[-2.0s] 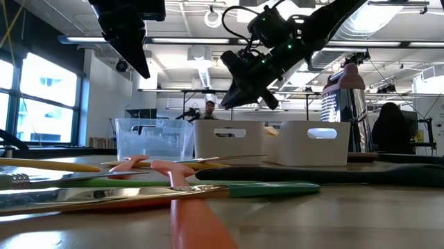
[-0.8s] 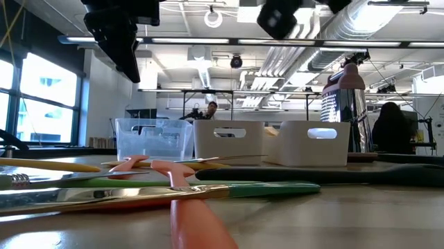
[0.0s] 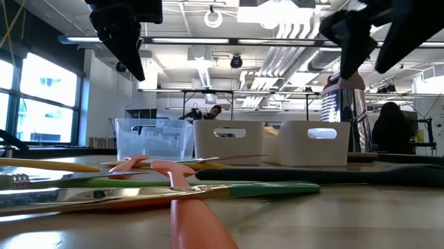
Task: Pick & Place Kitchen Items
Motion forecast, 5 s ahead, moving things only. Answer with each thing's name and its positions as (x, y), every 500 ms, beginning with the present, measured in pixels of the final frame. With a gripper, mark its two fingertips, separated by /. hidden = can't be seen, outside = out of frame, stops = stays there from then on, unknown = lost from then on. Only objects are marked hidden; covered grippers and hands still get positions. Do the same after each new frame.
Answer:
black serving spoon: (340, 176) (340, 176) (340, 176) (347, 176) (356, 176) (364, 176) (423, 170) (395, 66) (339, 18) (296, 5) (280, 3)
robot's left gripper: (144, 80)/(143, 80) (134, 81)/(132, 78) (122, 79)/(117, 73) (102, 72)/(93, 64) (80, 61)/(65, 51) (86, 62)/(73, 53) (108, 64)/(99, 59) (158, 33)/(151, 29) outside outside outside
robot's right gripper: (375, 72)/(344, 78) (395, 128)/(360, 127) (382, 174)/(355, 167) (389, 212)/(364, 200) (367, 201)/(364, 200) (396, 186)/(392, 185) outside (431, 79)/(428, 79) outside outside outside

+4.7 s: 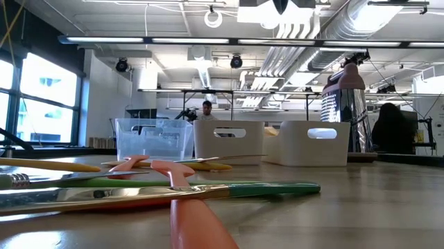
black serving spoon: (280, 3) (279, 3) (278, 3) (277, 5) (273, 6) (265, 7) (237, 12) (184, 22) (155, 47) (156, 85) (154, 103)
robot's left gripper: outside outside outside outside outside outside outside outside (167, 29)/(170, 27) (172, 67)/(175, 65) (162, 89)/(166, 87)

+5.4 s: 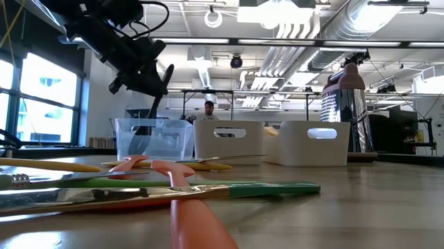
black serving spoon: (152, 113) (148, 123) (146, 124) (149, 130) (151, 136) stops
clear plastic bin: (155, 140) (145, 140) (142, 140) (144, 140) stops
robot's left gripper: (162, 96)/(166, 94) (166, 107)/(170, 105) (166, 108)/(170, 106) (164, 109)/(172, 105) (176, 72)/(182, 64) (130, 44)/(129, 28) (86, 59)/(87, 44) (65, 58)/(68, 44) (29, 73)/(29, 56) outside outside
robot's right gripper: outside outside outside outside outside outside outside/(255, 3) (245, 6)/(248, 9) (244, 14)/(245, 20) outside outside

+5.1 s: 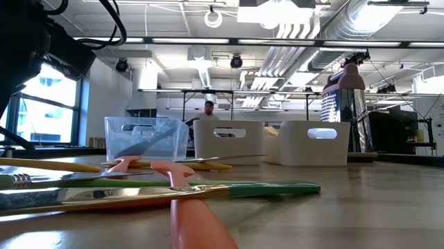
yellow spatula: (33, 164) (33, 164) (33, 164) (34, 160) (40, 134) (108, 37) hidden hidden hidden hidden hidden
robot's left gripper: outside outside outside outside (10, 146)/(10, 146) (139, 40)/(139, 40) outside outside outside outside outside

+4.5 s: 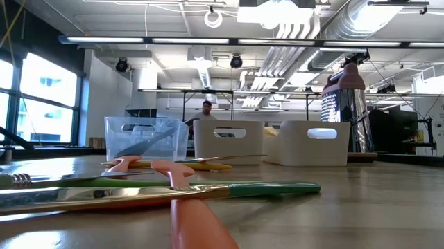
yellow spatula: hidden hidden hidden (324, 4) (317, 20) (310, 54) (307, 97) (307, 123) (310, 131) (313, 134) (318, 136)
robot's right gripper: outside outside outside outside outside (303, 56)/(301, 55) (305, 102)/(303, 101) (313, 119)/(311, 119) (312, 122)/(309, 121) (316, 127)/(313, 126) (321, 130)/(311, 128)

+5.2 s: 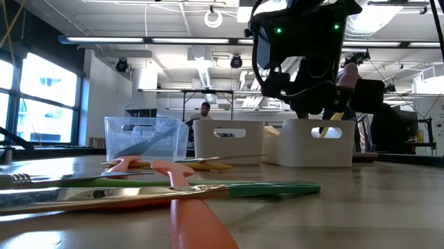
robot's right gripper: (321, 130)/(307, 127) (294, 90)/(281, 81) (305, 7)/outside outside outside outside (344, 66)/(281, 56) (316, 171)/(266, 149) (295, 164)/(249, 144) (284, 189)/(237, 166) (294, 243)/(248, 217)

